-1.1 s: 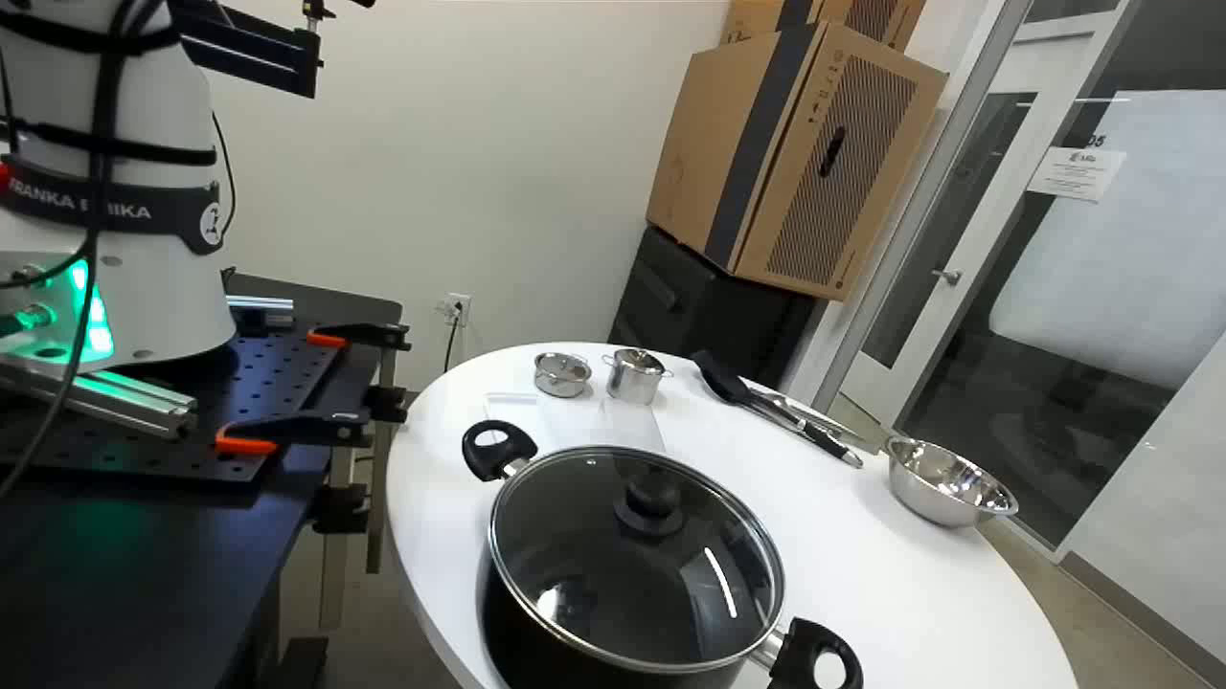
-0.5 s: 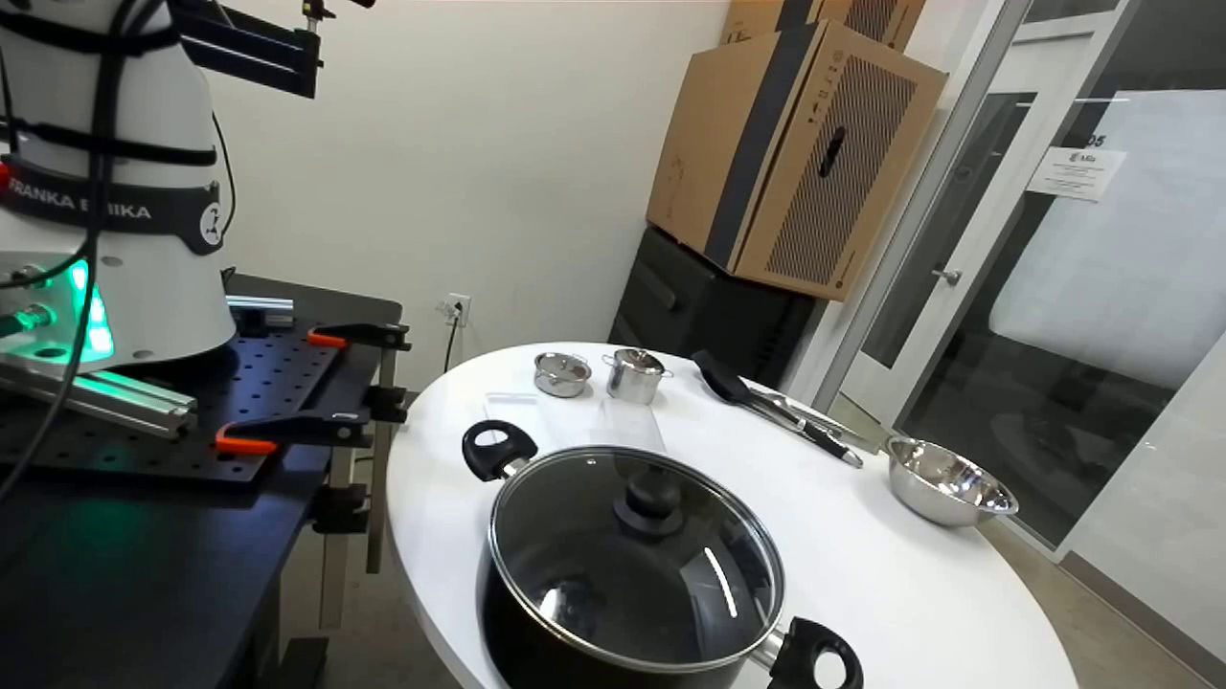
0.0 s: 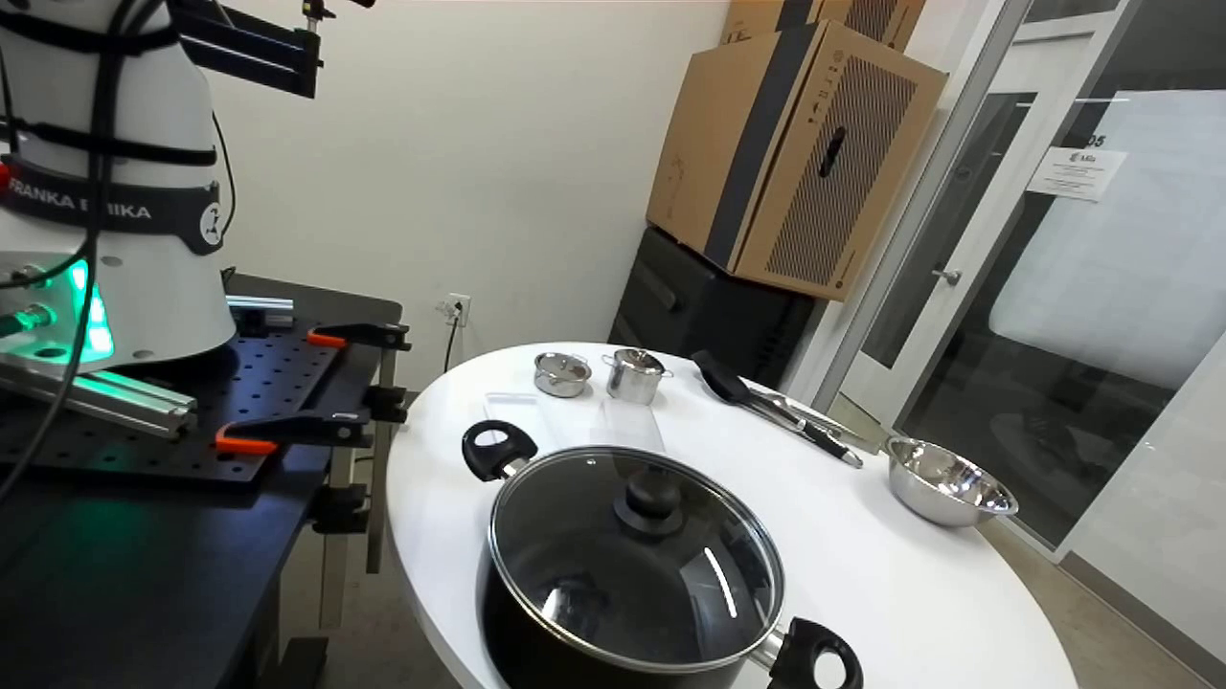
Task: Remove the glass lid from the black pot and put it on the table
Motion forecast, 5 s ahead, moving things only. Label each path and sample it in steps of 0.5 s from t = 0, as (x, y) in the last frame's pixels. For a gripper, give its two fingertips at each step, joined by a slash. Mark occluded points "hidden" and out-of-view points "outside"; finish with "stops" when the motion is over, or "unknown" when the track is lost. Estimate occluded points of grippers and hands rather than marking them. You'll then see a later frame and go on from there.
gripper: outside (731, 51)/(708, 86) (813, 263)/(807, 250) (757, 386)/(773, 364) (746, 388)/(763, 372) (706, 413)/(725, 392) (657, 453)/(677, 425) (649, 490)/(665, 452) (648, 508)/(660, 464) (637, 517)/(645, 488) (642, 516)/(647, 490)

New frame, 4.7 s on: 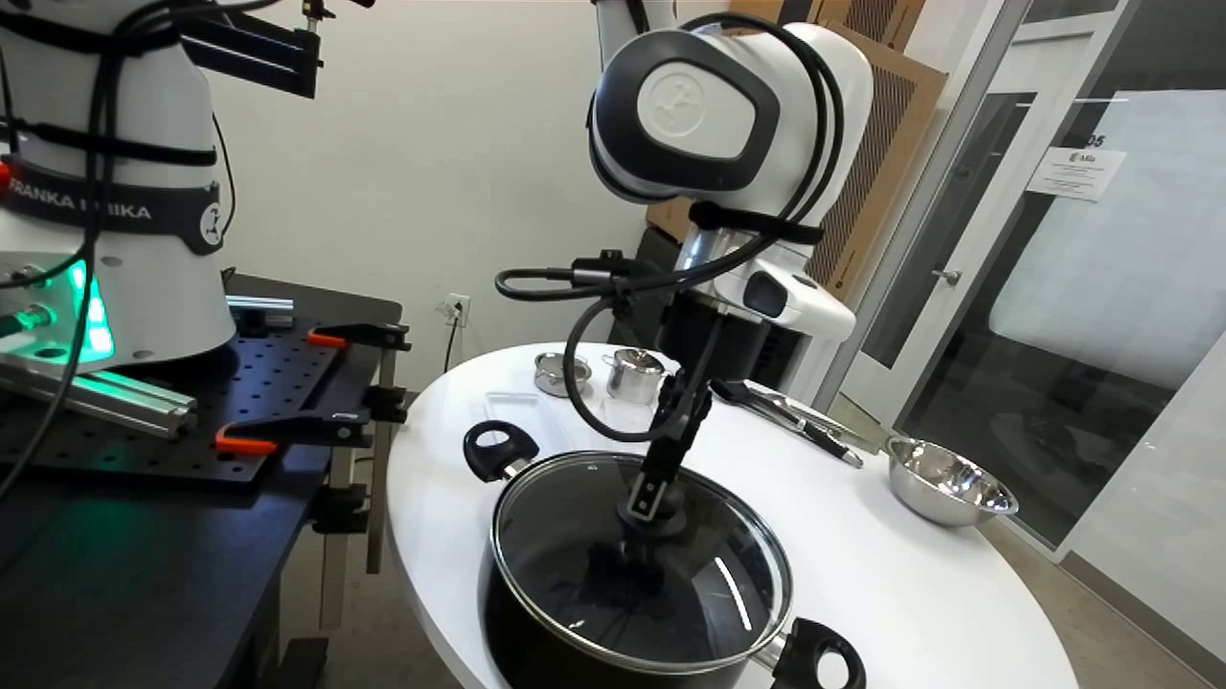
glass lid with black knob: (642, 557) (643, 547) (683, 489) (734, 421) (791, 396) (769, 419) (754, 438) (762, 451) (769, 478) (775, 505) (767, 523)
gripper: (641, 515)/(648, 490) (643, 513)/(647, 487) (681, 450)/(679, 428) (734, 387)/(725, 372) (791, 365)/(778, 354) (773, 385)/(762, 373) (749, 419)/(741, 405) (772, 412)/(764, 399) (782, 444)/(777, 432) (776, 481)/(773, 468) (768, 506)/(765, 492)

